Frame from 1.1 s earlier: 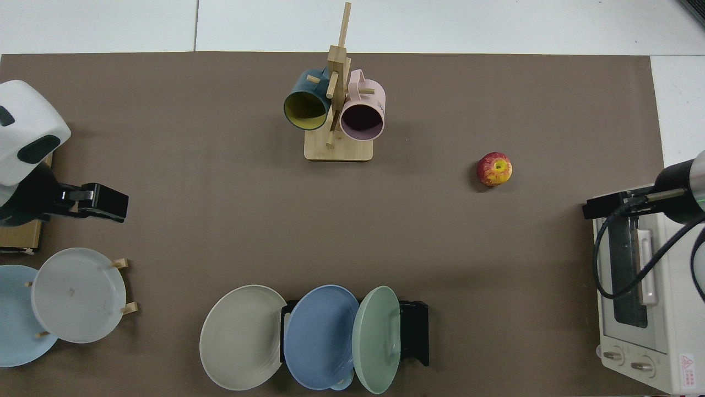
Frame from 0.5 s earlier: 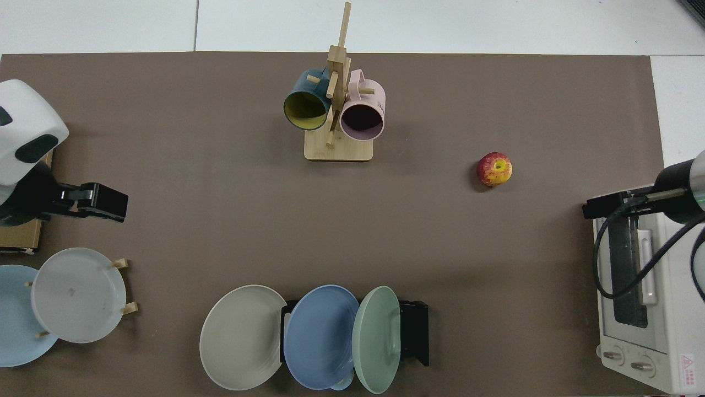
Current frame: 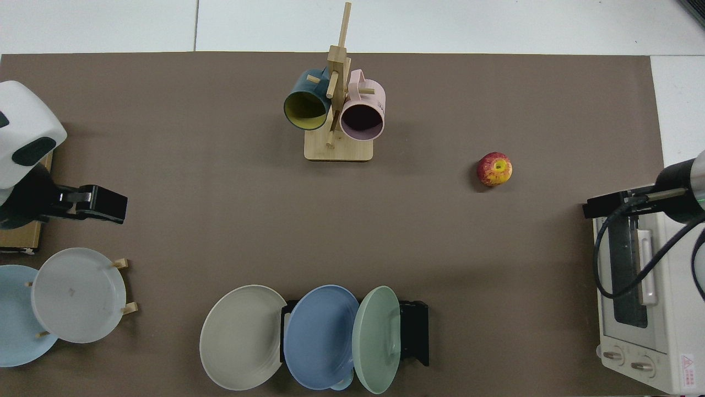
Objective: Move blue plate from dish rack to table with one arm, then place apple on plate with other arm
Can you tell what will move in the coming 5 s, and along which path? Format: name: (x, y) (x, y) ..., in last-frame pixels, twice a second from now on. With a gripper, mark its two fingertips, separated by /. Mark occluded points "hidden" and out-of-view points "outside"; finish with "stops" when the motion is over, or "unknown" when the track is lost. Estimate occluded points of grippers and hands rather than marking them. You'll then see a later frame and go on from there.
blue plate: (323, 337) (323, 337) (323, 337) (323, 337) (323, 337) (323, 337) (317, 339) (300, 322) (293, 276) (309, 232) (327, 220)
robot's left gripper: (120, 217)/(49, 216) (136, 233)/(69, 229) (197, 260)/(141, 249) (264, 298)/(218, 284) (303, 324)/(261, 312) (318, 326)/(281, 319) (309, 329)/(302, 328) (282, 317)/(275, 316) (261, 263)/(255, 262) (287, 228)/(282, 228) (307, 215)/(302, 216)
robot's right gripper: (645, 205)/(592, 211) outside/(643, 186) (703, 179)/(639, 187) (625, 170)/(572, 175) (545, 153)/(503, 157) (524, 158)/(486, 161) (515, 162)/(478, 164) (507, 163)/(480, 165) (512, 153)/(484, 155) (518, 150)/(487, 154) (498, 164)/(467, 167)

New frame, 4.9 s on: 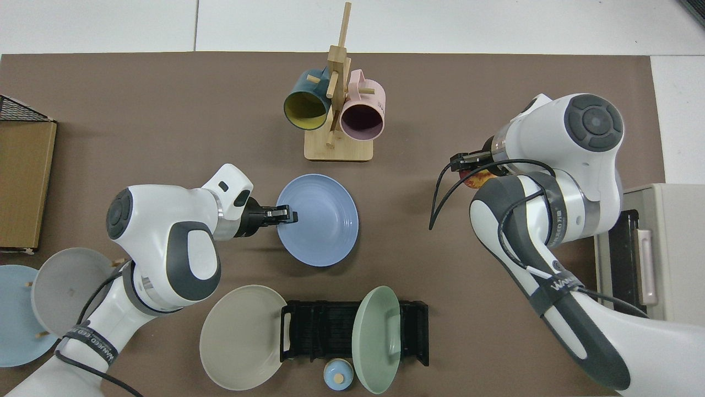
blue plate: (317, 219) (353, 221) stops
red-yellow apple: (479, 172) (487, 174) (442, 193) (377, 225) hidden hidden (352, 233) stops
robot's left gripper: (298, 217)/(293, 217) (325, 215)/(306, 217) (319, 220)/(299, 222) (231, 242)/(201, 239) (175, 219)/(113, 214) (170, 198)/(108, 193) (163, 202)/(99, 197) (152, 206)/(84, 201) (145, 215)/(76, 212) stops
robot's right gripper: (493, 163)/(462, 166) (501, 164)/(470, 167) (456, 182)/(424, 182) (390, 218)/(356, 218) (364, 225)/(333, 226) (366, 226)/(337, 227) (372, 224)/(334, 224) (438, 181)/(393, 180) (567, 167)/(518, 175) (630, 199)/(576, 203) (629, 200)/(575, 203)

